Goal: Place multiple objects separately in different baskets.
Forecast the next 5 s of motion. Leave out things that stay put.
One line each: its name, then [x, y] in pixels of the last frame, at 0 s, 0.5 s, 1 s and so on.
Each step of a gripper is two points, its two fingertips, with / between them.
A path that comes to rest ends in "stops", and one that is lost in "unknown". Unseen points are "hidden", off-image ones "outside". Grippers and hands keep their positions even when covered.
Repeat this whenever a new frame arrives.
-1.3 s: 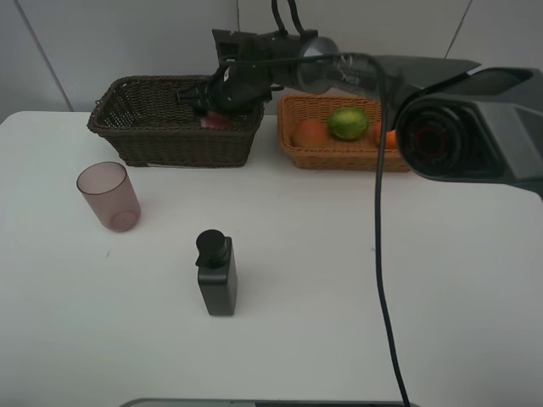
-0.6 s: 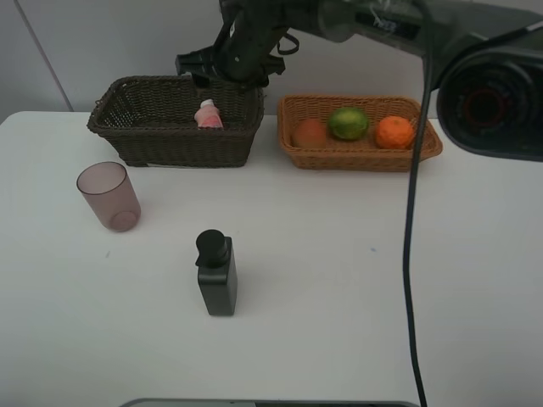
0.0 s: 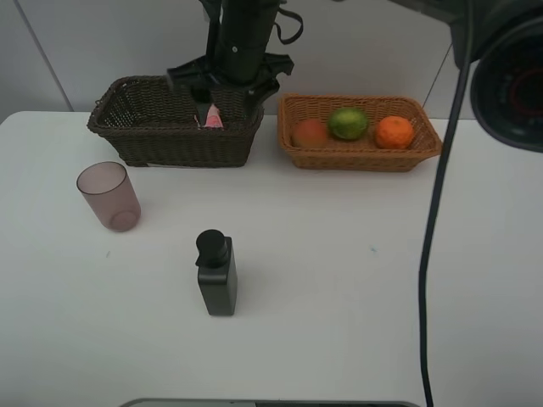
right gripper: [202, 120]/[249, 117] [288, 125]/[343, 125] [373, 129]/[436, 133] [459, 134]/[529, 141] outside outside outside outside outside outside outside

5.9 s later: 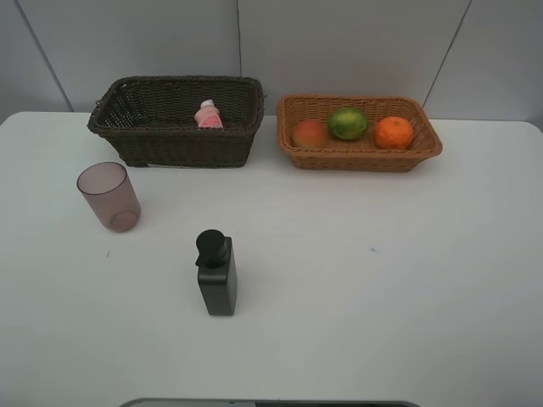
translucent pink cup: [109, 196] [109, 196] [109, 196] [109, 196] [109, 196] [112, 197] [115, 198] [113, 191] [117, 162] [128, 124] [139, 90]
left gripper: outside outside [86, 169]/[127, 182] [100, 181]/[141, 195] [109, 196]/[150, 210] [121, 204]/[146, 214] [127, 207]/[141, 214] [129, 200]/[142, 205] [135, 171]/[148, 175] [145, 130]/[157, 132] [154, 94]/[166, 95]

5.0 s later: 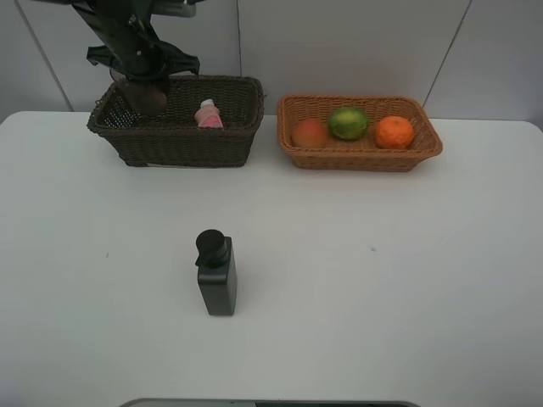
translucent pink cup: [138, 88] [149, 106] [154, 111] [155, 111] [156, 111] [157, 110] hidden [157, 110] hidden hidden hidden
black rectangular bottle: [217, 273] [217, 273] [217, 273] [217, 273] [217, 273] [217, 273] [217, 273] [217, 273] [217, 273] [214, 273] [211, 263]
left gripper: [154, 92]/[165, 93] [160, 109]/[171, 109] [159, 115]/[177, 114] [163, 116]/[194, 120] [168, 118]/[210, 126] [172, 119]/[227, 131] [182, 176]/[246, 190] [178, 227]/[250, 241] [176, 258]/[243, 269] [192, 269]/[233, 275] [193, 260]/[227, 265]

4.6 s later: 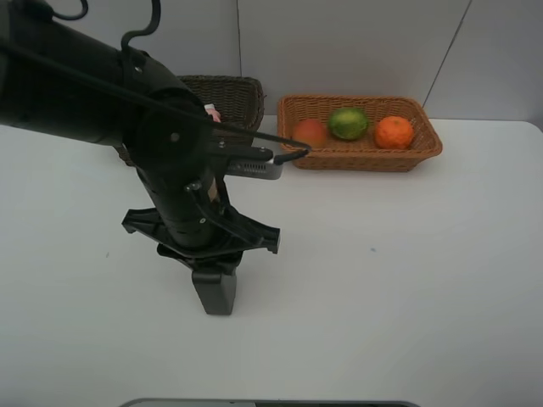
black rectangular bottle: [214, 273] [211, 260] [208, 248] [197, 215] [167, 114] [206, 78] [220, 108] [223, 119] stops
left gripper: [196, 270]/[230, 275] [192, 257]/[227, 262] [188, 244]/[224, 250] [175, 211]/[213, 216] [147, 108]/[182, 111] [191, 79]/[217, 80] [206, 108]/[231, 113] [208, 117]/[238, 124] [197, 109]/[232, 122] [136, 79]/[182, 86] [93, 58]/[147, 58]

